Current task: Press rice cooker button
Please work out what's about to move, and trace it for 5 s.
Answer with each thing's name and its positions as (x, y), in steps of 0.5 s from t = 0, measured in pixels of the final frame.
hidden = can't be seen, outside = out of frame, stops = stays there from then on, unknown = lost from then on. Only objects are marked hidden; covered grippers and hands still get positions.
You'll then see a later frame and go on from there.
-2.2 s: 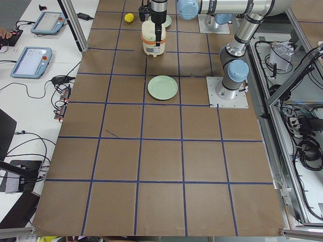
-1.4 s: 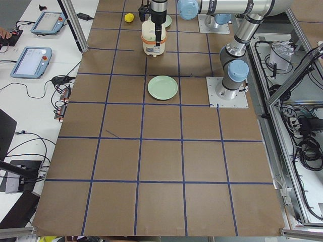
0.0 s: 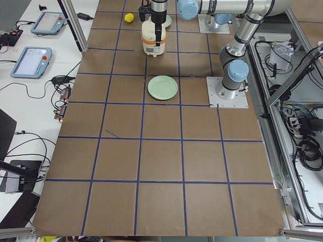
white rice cooker lid: (153, 30) (153, 30) (153, 30) (153, 30) (153, 30) (153, 29) (153, 25) stops

